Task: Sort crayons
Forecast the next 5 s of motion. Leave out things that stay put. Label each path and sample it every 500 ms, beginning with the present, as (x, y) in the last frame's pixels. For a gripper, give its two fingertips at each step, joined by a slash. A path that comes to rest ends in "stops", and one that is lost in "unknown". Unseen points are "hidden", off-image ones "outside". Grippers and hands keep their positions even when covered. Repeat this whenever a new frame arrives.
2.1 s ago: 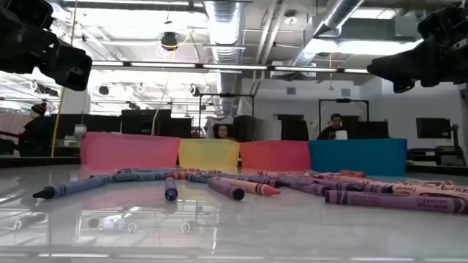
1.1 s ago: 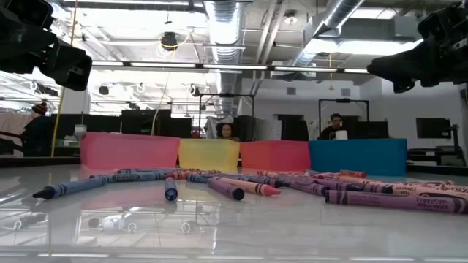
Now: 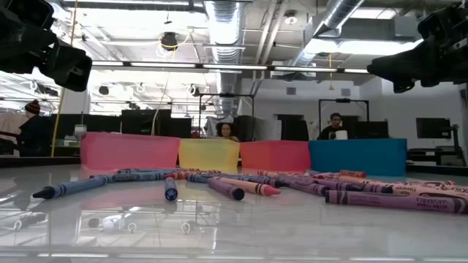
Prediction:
robot's left gripper: (81, 56)/(57, 40) (98, 64)/(85, 44) (113, 75)/(110, 56) (115, 80)/(115, 62) (116, 77)/(115, 59) (115, 56)/(113, 36) outside outside outside outside outside
robot's right gripper: (367, 75)/(363, 79) (363, 78)/(360, 81) (361, 80)/(358, 82) (363, 74)/(360, 76) (362, 44)/(359, 54) (362, 27)/(359, 38) outside/(341, 4) outside/(332, 3) (426, 45)/(413, 56) (459, 113)/(412, 115) (447, 160)/(403, 153)

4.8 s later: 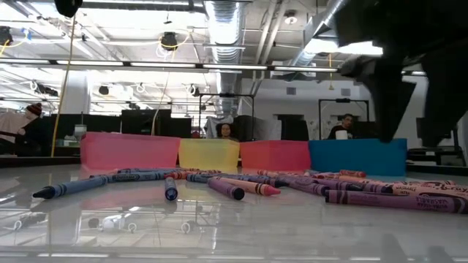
pink crayon: (437, 186) (437, 186) (437, 186) (438, 186) (424, 175) (352, 121) (350, 103) (361, 126) hidden hidden hidden
robot's left gripper: outside outside outside (115, 2)/outside (115, 2)/outside (115, 3)/outside (115, 5)/outside (114, 7)/outside stops
robot's right gripper: (433, 146)/(390, 141) outside/(424, 162) outside/(422, 187) (436, 196)/(418, 192) (420, 187)/(418, 187) (351, 117)/(351, 117) (351, 105)/(351, 105) (363, 130)/(363, 130) (354, 147)/(355, 146) (350, 147)/(356, 146) (336, 115)/(344, 120)

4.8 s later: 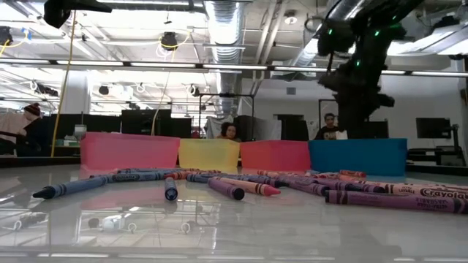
orange crayon: (352, 174) (352, 174) (352, 174) (352, 174) (352, 174) (328, 157) (278, 123) (252, 123) (226, 123) (210, 123) hidden
robot's right gripper: (338, 131)/(345, 133) (343, 115)/(353, 120) (353, 153)/(364, 154) (350, 174)/(360, 173) (350, 187)/(356, 187) (339, 175)/(340, 175) (264, 110)/(265, 110) (236, 87)/(237, 88) (218, 99)/(219, 100) (206, 126)/(207, 126) (207, 142)/(210, 143)

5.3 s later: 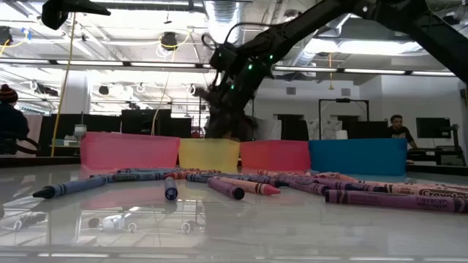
robot's right gripper: (203, 135)/(208, 138) (265, 93)/(271, 95) (331, 100)/(337, 101) (321, 145)/(329, 147) (310, 158)/(318, 159) (308, 159)/(316, 160) (307, 158)/(315, 159) (308, 158)/(315, 159) (306, 160)/(313, 160) (311, 176)/(318, 176) (315, 177)/(316, 177)

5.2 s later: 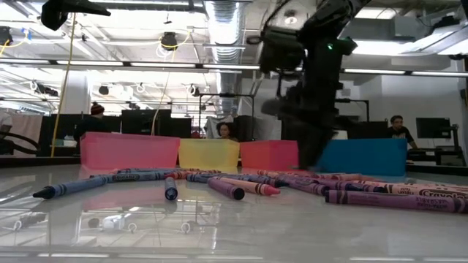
purple crayon: (306, 168) (263, 118) (276, 131) hidden hidden hidden hidden hidden hidden hidden hidden
robot's left gripper: (113, 12)/outside (113, 12)/outside (112, 14)/outside (112, 14)/outside (112, 15)/outside (121, 23)/(125, 8) (115, 10)/outside (109, 10)/outside (108, 11)/outside stops
robot's right gripper: (303, 168)/(303, 168) (258, 117)/(259, 117) (272, 133)/(273, 133) (271, 152)/(274, 152) (260, 133)/(265, 134) (213, 82)/(216, 85) (177, 56)/(180, 59) (149, 107)/(154, 109) (144, 111)/(148, 113) (132, 123)/(135, 125) (133, 124)/(135, 126)

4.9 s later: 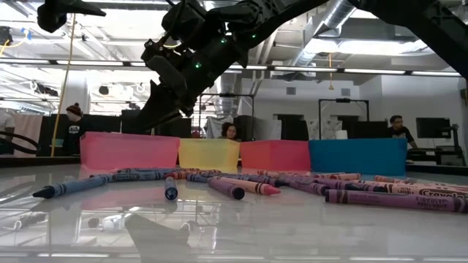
blue crayon: (167, 171) (167, 171) (167, 171) (167, 171) (167, 171) (164, 158) (143, 109) (149, 103) (153, 107) (155, 127) (156, 136)
robot's right gripper: (132, 124)/(135, 125) (138, 138)/(141, 139) (154, 163)/(156, 163) (164, 170)/(166, 169) (172, 173)/(172, 173) (163, 156)/(163, 156) (144, 102)/(144, 102) (150, 91)/(150, 92) (152, 117)/(152, 117) (154, 129)/(156, 129) (161, 115)/(164, 116)

